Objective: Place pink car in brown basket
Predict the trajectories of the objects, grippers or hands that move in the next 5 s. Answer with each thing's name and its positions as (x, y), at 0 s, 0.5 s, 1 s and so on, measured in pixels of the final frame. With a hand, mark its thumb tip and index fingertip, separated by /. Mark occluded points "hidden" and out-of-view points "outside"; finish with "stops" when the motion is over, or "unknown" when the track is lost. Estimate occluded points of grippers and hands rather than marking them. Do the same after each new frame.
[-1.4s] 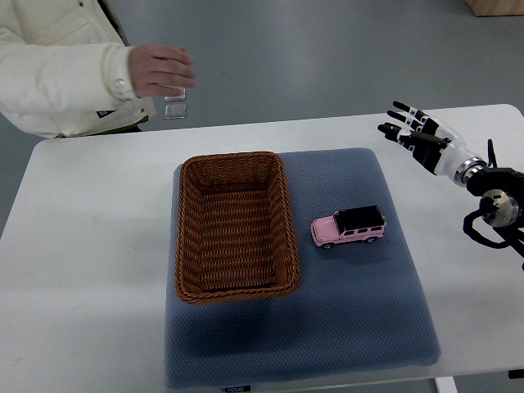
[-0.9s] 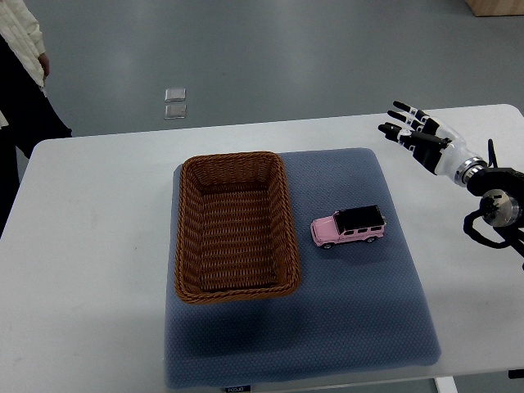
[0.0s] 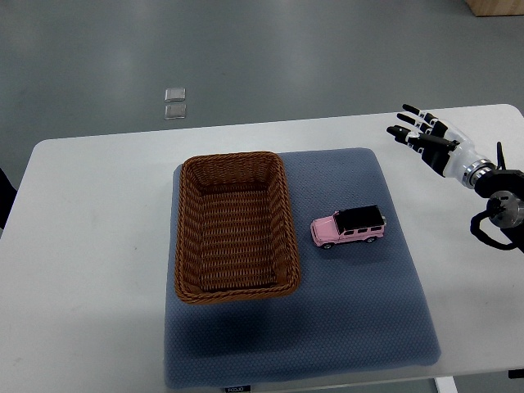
pink toy car: (348, 227) (348, 227) (348, 227) (348, 227) (348, 227) (348, 227) (348, 227) (348, 227) (346, 225) (341, 184) (272, 183)
white and black robot hand: (387, 129)/(403, 106) (383, 130)/(396, 104) (362, 145)/(359, 102) (357, 177)/(324, 128) (371, 215)/(319, 180) (369, 231)/(323, 193) (367, 242)/(327, 205) (364, 242)/(329, 214) (362, 238)/(331, 211) (360, 196)/(330, 169) (295, 193)/(262, 165)

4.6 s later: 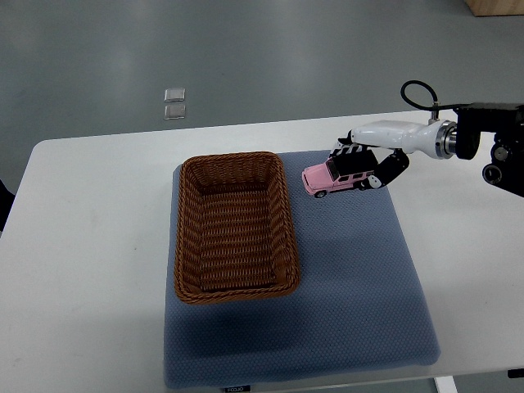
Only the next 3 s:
pink toy car: (340, 174) (254, 185) (236, 228) (242, 235) stops
white and black robot hand: (359, 186)/(330, 159) (278, 195)/(244, 166) (258, 233)/(224, 210) (260, 234)/(219, 208) (267, 160)/(234, 104) (343, 116)/(357, 70) (377, 124)/(399, 95)

